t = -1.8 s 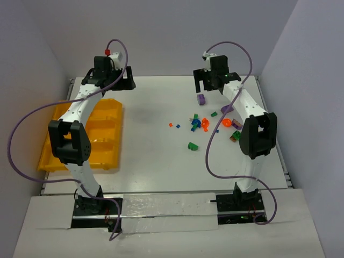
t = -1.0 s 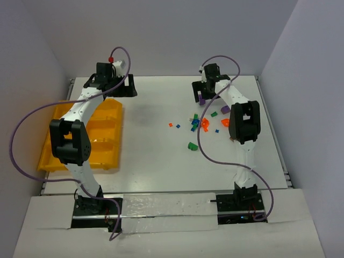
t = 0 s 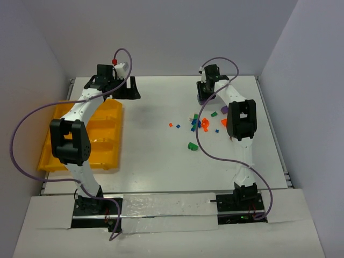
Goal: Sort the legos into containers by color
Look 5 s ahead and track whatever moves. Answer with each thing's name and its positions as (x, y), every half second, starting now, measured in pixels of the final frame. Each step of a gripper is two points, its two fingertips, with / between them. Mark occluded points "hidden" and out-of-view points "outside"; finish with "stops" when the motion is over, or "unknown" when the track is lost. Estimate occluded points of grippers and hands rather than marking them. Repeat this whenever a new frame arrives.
purple rounded brick with blue print: (201, 99) (184, 89) (159, 94) (157, 95) (157, 95) (149, 94) (125, 87) (75, 98) (66, 106) (69, 110) (73, 113)
robot's left gripper: (127, 96)/(140, 97) (132, 91)/(141, 90) (141, 85)/(144, 86) (150, 92)/(151, 95) (157, 91)/(158, 94) (156, 92)/(157, 94) (119, 85)/(122, 85) (67, 100)/(73, 97) (62, 105)/(68, 103) (60, 108)/(70, 104) (59, 109)/(76, 104)
robot's right gripper: (200, 101)/(205, 101) (183, 92)/(187, 92) (159, 97)/(161, 95) (160, 98)/(161, 96) (159, 99)/(160, 97) (158, 99)/(160, 96) (180, 87)/(189, 82) (198, 91)/(211, 87) (203, 96)/(218, 92) (212, 98)/(228, 97) (219, 101)/(235, 106)

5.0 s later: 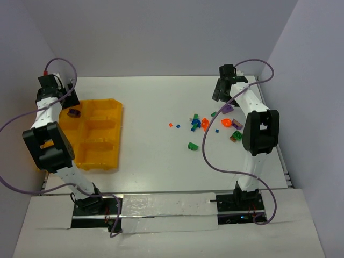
purple half-round brick: (227, 109) (227, 109) (227, 110) (224, 108) (184, 93) (156, 85) (151, 87) (150, 88) (149, 88) (153, 87) (166, 82)
long brown flat plate: hidden hidden hidden hidden hidden (154, 85) (149, 88) (148, 88) (148, 89) (143, 89) (119, 91)
robot's left gripper: (59, 108)/(76, 103) (56, 98)/(74, 93) (57, 98)/(75, 93) (70, 94)/(87, 91) (110, 84)/(116, 84) (133, 86)/(135, 88) (142, 84)/(142, 88) (147, 82)/(145, 86) (148, 86)/(147, 87) (145, 88)/(146, 89) (112, 86)/(116, 87)
robot's right gripper: (219, 101)/(235, 106) (227, 103)/(239, 110) (227, 107)/(233, 111) (222, 104)/(227, 107) (186, 79)/(189, 81) (153, 82)/(152, 81) (151, 85)/(151, 83) (150, 86)/(149, 85) (149, 86)/(149, 85) (150, 86)/(150, 85) (165, 81)/(165, 79)

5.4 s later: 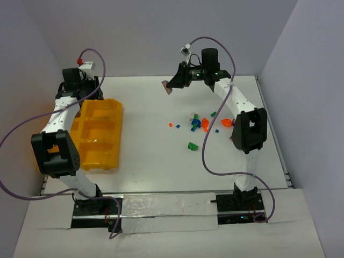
purple half-round brick: (168, 87) (169, 88) (168, 89) (157, 89) (148, 89) (146, 89) (145, 90) (146, 92) (142, 92) (104, 85) (77, 99)
long brown flat plate: (100, 96) (98, 108) (107, 112) stops
robot's left gripper: (97, 93)/(102, 93) (95, 105)/(101, 105) (96, 103)/(110, 104) (122, 79)/(131, 84) (137, 82)/(139, 87) (140, 84)/(141, 89) (143, 84)/(144, 88) (144, 84)/(144, 85) (142, 85)/(142, 86) (101, 79)/(105, 79) (68, 92)/(74, 92)
robot's right gripper: (166, 86)/(168, 84) (167, 87)/(169, 86) (166, 87)/(168, 86) (155, 82)/(156, 81) (147, 88)/(148, 86) (146, 86)/(145, 84) (145, 89)/(144, 86) (144, 90)/(144, 88) (145, 92)/(145, 86) (170, 89)/(176, 84) (199, 98)/(209, 92)

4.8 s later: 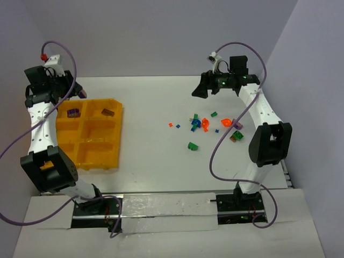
purple half-round brick: (81, 93) (71, 109) (70, 112) (73, 113) (75, 114) (75, 114) (75, 114) (75, 114) hidden hidden (75, 114)
green brick: (237, 135) (237, 135) (237, 135) (237, 135) (237, 135) (237, 135) (237, 135) (225, 121) (182, 96) (164, 83) (162, 85)
small brown brick: (233, 139) (233, 139) (233, 139) (233, 139) (233, 139) (233, 139) (233, 138) (221, 123) (177, 96) (160, 82) (158, 84)
robot's left gripper: (76, 87)/(81, 87) (66, 102)/(72, 101) (67, 106)/(73, 105) (65, 106)/(77, 104) (74, 89)/(88, 89) (86, 81)/(100, 83) (88, 80)/(101, 82) (96, 79)/(109, 83) (135, 81)/(142, 90) (151, 83)/(156, 95) (153, 77)/(158, 91)
robot's right gripper: (192, 94)/(201, 88) (203, 104)/(215, 98) (211, 110)/(223, 104) (224, 120)/(236, 114) (234, 131)/(243, 126) (234, 135)/(241, 130) (235, 137)/(239, 134) (225, 126)/(228, 123) (172, 93)/(173, 93) (163, 82)/(163, 84) (161, 84)/(161, 86)

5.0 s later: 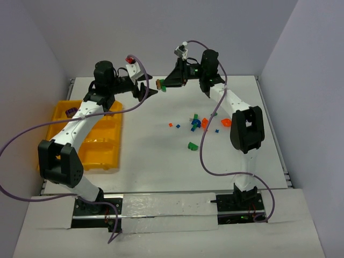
green brick: (162, 85) (162, 85) (162, 86) (164, 85) (174, 86) (182, 90) (181, 89) (172, 83) (164, 75) (158, 73) (153, 75)
small brown brick: (158, 84) (158, 84) (158, 84) (153, 87) (121, 89) hidden hidden (96, 114) (96, 114) (96, 114) hidden
robot's left gripper: (153, 78)/(158, 91) (156, 80)/(159, 89) (158, 82)/(160, 89) (155, 84)/(158, 91) (117, 85)/(122, 88) (101, 96)/(106, 97) (95, 102)/(101, 103) (98, 99)/(110, 102) (132, 76)/(141, 80) (143, 74)/(149, 77) (146, 81)/(147, 81)
robot's right gripper: (161, 84)/(161, 86) (161, 85)/(160, 86) (161, 85)/(160, 86) (162, 84)/(162, 86) (173, 82)/(175, 84) (180, 90)/(183, 90) (179, 90)/(182, 89) (170, 82)/(173, 82) (160, 72)/(163, 75) (156, 71)/(157, 72) (152, 74)/(152, 74)

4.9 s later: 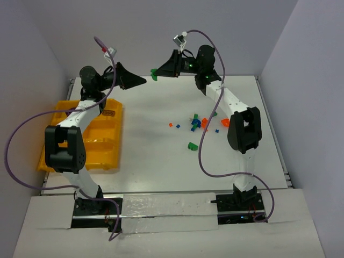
green brick: (154, 75) (150, 77) (148, 77) (147, 77) (147, 77) (138, 79) (87, 93) (73, 108) (63, 121) (64, 127) (74, 134)
robot's left gripper: (145, 79)/(146, 80) (148, 81)/(149, 83) (149, 81)/(149, 83) (149, 81)/(149, 83) (149, 81)/(149, 82) (141, 83)/(141, 84) (84, 98)/(89, 98) (62, 118)/(68, 116) (61, 126)/(66, 124) (60, 130)/(68, 128) (61, 131)/(72, 127)
robot's right gripper: (153, 74)/(153, 74) (148, 76)/(148, 76) (146, 76)/(147, 76) (146, 76)/(147, 76) (145, 76)/(146, 75) (143, 79)/(146, 76) (165, 83)/(173, 79) (190, 94)/(201, 89) (196, 108)/(206, 100) (200, 119)/(209, 111) (196, 141)/(201, 131)

